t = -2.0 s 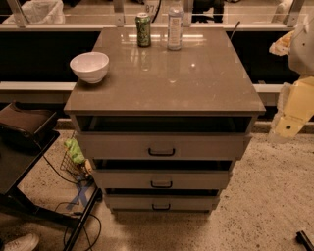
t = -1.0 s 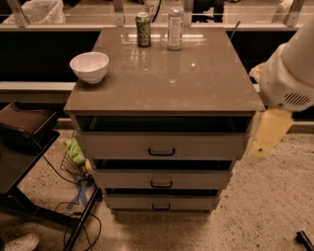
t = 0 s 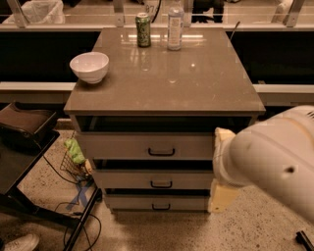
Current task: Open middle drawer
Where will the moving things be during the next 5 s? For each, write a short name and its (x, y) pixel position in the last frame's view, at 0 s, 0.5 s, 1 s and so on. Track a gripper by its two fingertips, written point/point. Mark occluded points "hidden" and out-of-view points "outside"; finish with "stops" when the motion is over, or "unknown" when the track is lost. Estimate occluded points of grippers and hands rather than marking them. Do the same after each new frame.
robot gripper: (217, 129)/(213, 211) (211, 138)/(204, 218) (204, 148)/(200, 222) (196, 159)/(195, 226) (188, 164)/(191, 225) (183, 167)/(188, 226) (172, 172)/(179, 228) (166, 178)/(173, 231) (164, 182)/(170, 232) (161, 183)/(167, 229) (158, 184)/(162, 218)

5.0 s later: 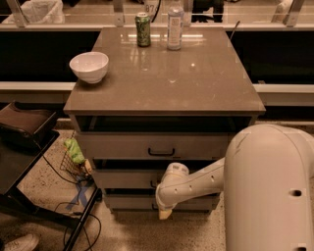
gray drawer with black handle: (161, 176) (161, 180) (161, 187) stops
robot gripper: (158, 184)/(162, 218) (158, 192)/(159, 206) (160, 202)/(161, 211) (161, 199)/(162, 207) (161, 201)/(162, 209) (162, 201)/(163, 210) (162, 202)/(163, 210) (163, 203)/(164, 211) (164, 205)/(165, 213) (167, 203)/(168, 211) (172, 195)/(173, 201)

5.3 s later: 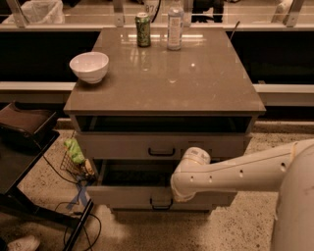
robot gripper: (175, 189)/(176, 195) (177, 184)/(177, 191) (178, 180)/(179, 186) (180, 177)/(181, 183) (183, 176)/(184, 182) (185, 175)/(185, 181) (184, 174)/(185, 182) (184, 169)/(188, 195) (184, 166)/(190, 203) (185, 166)/(191, 208) (185, 165)/(192, 213)

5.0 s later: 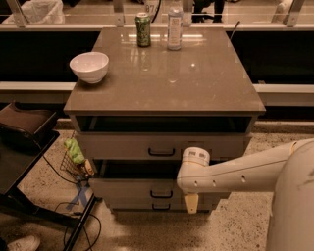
robot gripper: (185, 165)/(192, 213) (185, 167)/(191, 213) (185, 173)/(191, 211) (186, 179)/(190, 206) (187, 185)/(190, 201) (189, 188)/(191, 196) (197, 189)/(198, 196) (222, 208)/(223, 216) (223, 207)/(224, 214) (211, 197)/(212, 205) (197, 192)/(198, 199)

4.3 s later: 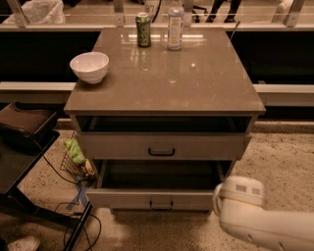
gray drawer with black handle: (161, 186) (161, 184) (161, 181) (161, 181) (161, 181) (161, 181) (161, 181) (161, 181) (161, 179) stops
robot gripper: (216, 199)/(217, 206) (202, 194)/(202, 201) (187, 189)/(188, 195) (185, 196)/(185, 202) (181, 200)/(182, 207) (178, 202)/(178, 210) (174, 204)/(174, 214) (175, 189)/(177, 230) (175, 185)/(177, 235) (173, 184)/(176, 235) (169, 183)/(173, 233)

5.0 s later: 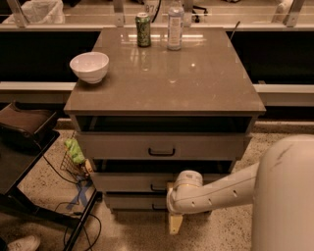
gray drawer with black handle: (161, 178) (161, 178) (161, 178) (161, 179) (161, 182) (161, 184) stops
robot gripper: (169, 183)/(173, 233) (165, 185)/(169, 234) (162, 187)/(165, 226) (160, 191)/(162, 214) (159, 198)/(161, 207) (160, 199)/(161, 209) (163, 201)/(165, 209) (167, 201)/(168, 210) (168, 201)/(170, 209) (176, 200)/(177, 208) (195, 200)/(196, 207)

